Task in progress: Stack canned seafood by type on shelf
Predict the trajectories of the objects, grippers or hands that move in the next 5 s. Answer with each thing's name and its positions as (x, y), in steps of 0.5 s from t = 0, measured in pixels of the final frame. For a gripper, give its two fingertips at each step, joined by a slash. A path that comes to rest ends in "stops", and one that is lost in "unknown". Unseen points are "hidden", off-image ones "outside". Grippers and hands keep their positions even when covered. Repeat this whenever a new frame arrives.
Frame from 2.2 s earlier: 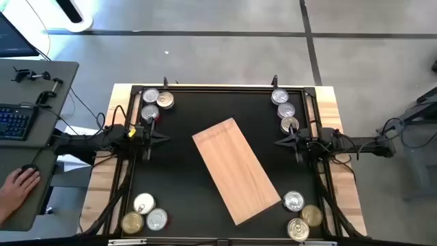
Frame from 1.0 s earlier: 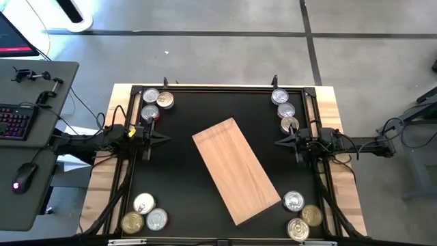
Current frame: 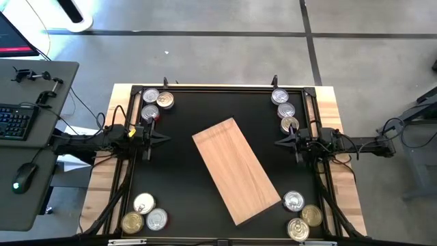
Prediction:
small can with copper-gold pull-tab lid: (165, 100) (165, 100) (165, 100) (165, 100) (165, 100) (165, 100) (165, 100) (165, 100) (166, 101) (171, 118) (171, 128)
left gripper: (171, 138)/(171, 139) (171, 138)/(171, 139) (171, 138)/(171, 139) (171, 138)/(171, 139) (167, 134)/(167, 136) (165, 123)/(164, 127) (168, 108)/(163, 116) (171, 94)/(163, 105) (171, 95)/(164, 107) (177, 113)/(168, 124) (174, 121)/(167, 128)
right gripper: (274, 142)/(274, 143) (274, 142)/(274, 143) (274, 142)/(274, 143) (274, 142)/(274, 143) (274, 142)/(274, 143) (274, 142)/(274, 143) (274, 142)/(274, 143) (274, 142)/(274, 143) (274, 142)/(274, 143) (274, 142)/(274, 143) (280, 131)/(279, 132)

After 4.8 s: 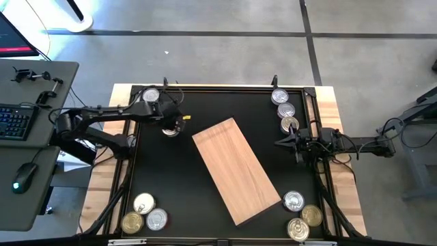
small can with copper-gold pull-tab lid: (171, 128) (171, 128) (171, 128) (171, 128) (173, 126) (175, 124) (178, 121) (181, 117) (184, 113) stops
left gripper: (175, 122)/(167, 132) (171, 121)/(167, 123) (173, 126)/(171, 128) (171, 128)/(168, 131) (174, 130)/(171, 132) (177, 131)/(173, 134) (179, 130)/(176, 132) (181, 119)/(178, 121) (182, 110)/(180, 113) (182, 115)/(180, 118) (182, 120)/(180, 123)
right gripper: (274, 142)/(274, 143) (287, 113)/(287, 115) (262, 117)/(262, 119) (244, 94)/(244, 96) (245, 88)/(245, 90) (246, 83)/(246, 85) (245, 79)/(245, 81) (231, 80)/(231, 82) (219, 83)/(219, 85) (210, 91)/(211, 95) (202, 99)/(204, 104)

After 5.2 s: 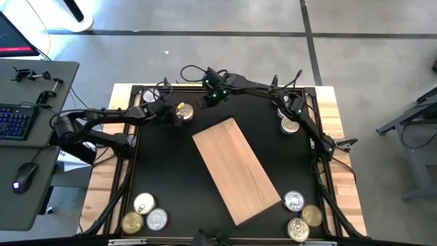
small can with copper-gold pull-tab lid: (184, 113) (189, 111) (194, 108) (198, 107) (199, 107) (204, 107) (206, 106) (209, 110) (212, 113) stops
left gripper: (182, 122)/(180, 125) (183, 116)/(180, 119) (183, 110)/(181, 113) (185, 105)/(183, 109) (194, 107)/(192, 110) (199, 111)/(197, 114) (193, 106)/(191, 109) (194, 109)/(192, 112) (196, 112)/(194, 115) stops
right gripper: (199, 103)/(201, 108) (198, 100)/(201, 106) (197, 97)/(200, 103) (197, 95)/(200, 102) (196, 101)/(200, 107) (199, 103)/(203, 110) (199, 101)/(204, 107) (202, 105)/(207, 112) (205, 109)/(211, 115) (207, 107)/(213, 114) (210, 106)/(216, 112)

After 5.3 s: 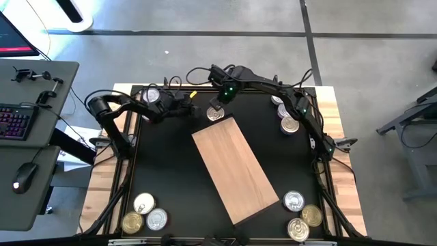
left gripper: (200, 110)/(198, 113) (201, 109)/(199, 112) (202, 111)/(200, 114) (203, 111)/(202, 114) (207, 112)/(206, 115) (211, 112)/(210, 114) (211, 113)/(210, 115) (209, 114)/(208, 116) (209, 116)/(208, 119) (207, 112)/(206, 114) (200, 101)/(199, 103)
right gripper: (211, 105)/(217, 111) (222, 115)/(226, 119) (230, 107)/(232, 114) (219, 103)/(222, 112) (214, 105)/(216, 114) (217, 99)/(219, 108) (218, 103)/(220, 112) (214, 103)/(216, 112) (209, 104)/(212, 113) (209, 100)/(213, 108) (206, 99)/(210, 108)

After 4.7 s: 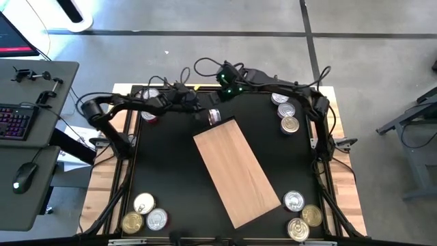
left gripper: (206, 108)/(205, 110) (196, 96)/(195, 98) (191, 96)/(190, 98) (191, 96)/(190, 98) (192, 98)/(190, 100) (194, 108)/(193, 110) (198, 110)/(197, 112) (198, 108)/(196, 110) (198, 106)/(196, 108) stops
right gripper: (210, 98)/(214, 105) (203, 100)/(208, 110) (204, 100)/(208, 109) (204, 105)/(209, 114) (204, 108)/(209, 117) (204, 113)/(211, 120) (204, 117)/(211, 123) (202, 114)/(210, 121) (201, 111)/(209, 120) (200, 110)/(208, 120) (201, 115)/(208, 126)

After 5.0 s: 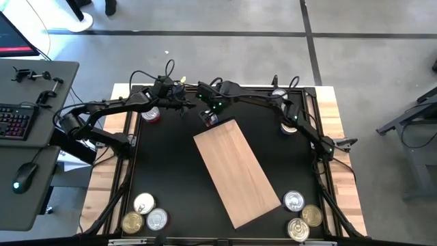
small can with copper-gold pull-tab lid: (210, 119) (208, 119) (206, 120) (205, 120) (217, 113) (237, 102) (256, 113) (239, 124) (224, 134) stops
left gripper: (197, 105)/(195, 107) (197, 104)/(195, 106) (196, 98)/(194, 100) (193, 91)/(192, 93) (192, 88)/(190, 90) (190, 84)/(188, 86) (192, 87)/(190, 90) (196, 94)/(195, 96) (200, 99)/(199, 102) (201, 102)/(200, 104) (201, 103)/(201, 105)
right gripper: (201, 115)/(208, 126) (199, 118)/(207, 127) (198, 120)/(206, 127) (197, 120)/(206, 127) (209, 113)/(218, 121) (229, 102)/(238, 111) (253, 108)/(259, 122) (238, 121)/(241, 130) (225, 131)/(227, 137) stops

